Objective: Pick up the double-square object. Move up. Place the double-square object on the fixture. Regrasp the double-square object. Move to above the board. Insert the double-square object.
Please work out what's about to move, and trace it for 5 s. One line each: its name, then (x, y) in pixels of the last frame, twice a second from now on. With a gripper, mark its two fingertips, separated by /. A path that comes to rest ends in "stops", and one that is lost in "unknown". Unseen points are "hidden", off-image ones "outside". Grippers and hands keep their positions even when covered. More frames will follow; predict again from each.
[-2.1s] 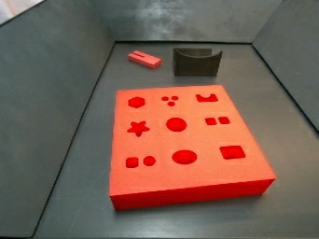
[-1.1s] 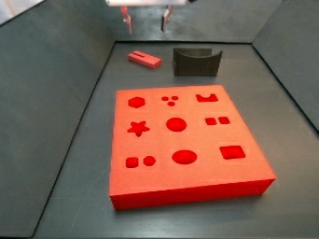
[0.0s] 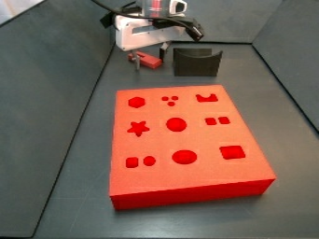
red double-square peg: (145, 59) (145, 60) (146, 60) (147, 57) (147, 46) (146, 33) (146, 12) (154, 4) (172, 11) (190, 13) (200, 9)
gripper: (162, 61)/(140, 68) (156, 63)/(146, 66) (155, 62)/(146, 66) (156, 63)/(147, 66) (157, 49)/(147, 52) (158, 35)/(148, 37) (158, 13)/(147, 15) (163, 7)/(151, 9) (183, 16)/(168, 18) (199, 18)/(184, 20) (211, 9)/(195, 11)

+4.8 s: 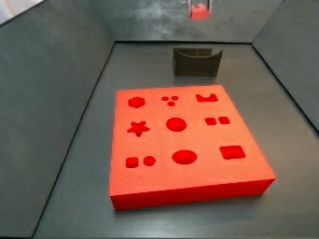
red double-square peg: (200, 11) (200, 6) (200, 8) (198, 14) (197, 30) (197, 51) (197, 56) stops
gripper: (208, 16)/(192, 18) (211, 6)/(196, 8) (211, 6)/(196, 7) (211, 7)/(196, 8) (208, 30)/(193, 30) (206, 53)/(193, 52) (212, 56)/(187, 55) (219, 39)/(188, 39) (224, 16)/(190, 15) (230, 2)/outside (229, 2)/outside

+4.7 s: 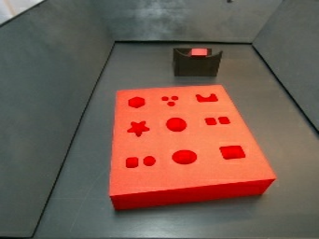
red double-square peg: (197, 58) (197, 58) (197, 58) (197, 58) (197, 58) (197, 58) (197, 58) (197, 58) (197, 54) (198, 46) (201, 29)
gripper: (230, 2)/outside (228, 2)/outside (226, 1)/outside outside outside outside (213, 25)/(182, 23) (211, 44)/(181, 44) (211, 53)/(182, 54) (203, 53)/(190, 53) (208, 31)/(194, 31)

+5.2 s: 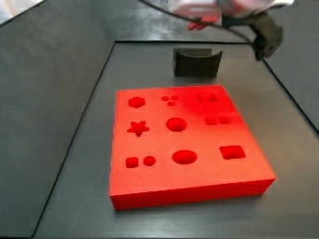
red double-square peg: (203, 19) (205, 1) hidden hidden hidden hidden hidden hidden (181, 3) (206, 11) (234, 22)
gripper: (211, 20)/(196, 21) outside outside outside outside outside outside outside outside outside (249, 4)/(219, 4)

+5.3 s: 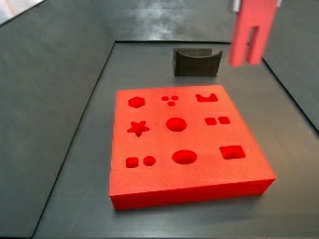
red double-square peg: (253, 27) (252, 53) (240, 74) (229, 87) (235, 95) (228, 97) (225, 98) (222, 99) (222, 98) (224, 95) (231, 98)
gripper: (268, 9)/(239, 12) (261, 45)/(237, 51) (249, 67)/(226, 73) (238, 79)/(217, 83) (244, 87)/(223, 91) (238, 91)/(217, 95) (245, 91)/(223, 94) (241, 93)/(219, 96) (234, 98)/(211, 101) (237, 93)/(215, 97) (245, 95)/(223, 100)

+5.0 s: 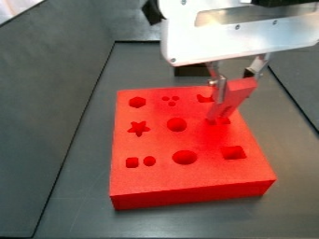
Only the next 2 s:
red double-square peg: (231, 98) (233, 100) (231, 102) (233, 97) (233, 90)
red board with shaped holes: (184, 144) (184, 145) (185, 143) (190, 139) (196, 129)
gripper: (245, 95)/(223, 100) (243, 102)/(220, 106) (243, 100)/(221, 104) (246, 94)/(225, 98) (244, 87)/(224, 90)

